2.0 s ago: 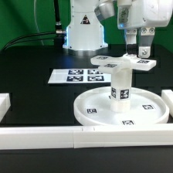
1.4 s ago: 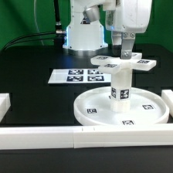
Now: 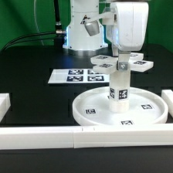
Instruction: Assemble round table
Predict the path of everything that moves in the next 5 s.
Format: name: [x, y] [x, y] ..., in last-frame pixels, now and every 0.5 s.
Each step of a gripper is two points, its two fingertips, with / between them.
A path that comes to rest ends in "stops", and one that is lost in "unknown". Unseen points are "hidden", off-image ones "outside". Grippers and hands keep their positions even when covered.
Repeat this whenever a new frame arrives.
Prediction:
white cross-shaped table base: [122, 63] [121, 63] [122, 63] [122, 63] [121, 62] [120, 61] [119, 60] [121, 59] [122, 60] [122, 64] [122, 64]
white cylindrical table leg: [119, 88] [120, 88] [121, 88] [121, 88] [121, 87] [121, 86] [121, 86] [121, 84] [121, 85] [120, 88] [120, 88]
white round table top: [120, 110] [120, 110] [122, 110] [122, 109] [122, 108] [122, 108] [123, 108] [123, 107] [122, 107] [121, 109] [121, 109]
gripper: [122, 70]/[118, 65] [119, 70]/[121, 65] [115, 69]/[128, 66] [112, 68]/[131, 66] [109, 67]/[131, 65] [109, 65]/[131, 65] [110, 64]/[131, 64] [113, 62]/[128, 63] [118, 60]/[124, 63] [119, 52]/[130, 54] [118, 49]/[135, 50]

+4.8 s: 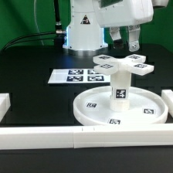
gripper: [120, 49]/[133, 50] [118, 46]/[149, 44] [118, 48]/[152, 43] [121, 55]/[149, 47] [123, 56]/[142, 48] [134, 61]/[130, 54] [133, 64]/[118, 56] [128, 68]/[114, 60] [131, 65]/[118, 59] [130, 64]/[120, 57] [120, 63]/[121, 57]

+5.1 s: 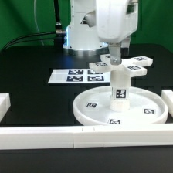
white cross-shaped table base: [121, 65] [121, 65] [122, 64] [122, 64] [121, 63] [121, 63] [121, 63] [121, 62] [120, 62] [120, 61] [121, 60]
white cylindrical table leg: [120, 88] [120, 88] [121, 88] [121, 88] [120, 87] [120, 87] [121, 86] [121, 86] [120, 85] [120, 85] [120, 84]
white round table top: [121, 109] [121, 109] [121, 109] [121, 108] [120, 107] [120, 107] [121, 107] [121, 107] [122, 106] [122, 106] [121, 105]
gripper: [118, 63]/[123, 57] [115, 65]/[125, 58] [118, 69]/[127, 62] [117, 71]/[127, 65] [117, 70]/[124, 65] [116, 70]/[126, 66] [112, 69]/[130, 66] [110, 68]/[131, 66] [108, 67]/[131, 65] [110, 63]/[130, 63] [115, 62]/[130, 63]

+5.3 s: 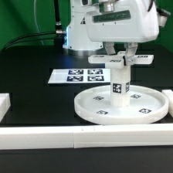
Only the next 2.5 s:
white cross-shaped table base: [121, 59] [121, 60] [120, 62] stops
gripper: [115, 63]/[128, 64] [117, 62]/[124, 65] [120, 62]/[120, 65] [126, 53]/[126, 56] [127, 45]/[128, 48] [127, 46]/[128, 48]

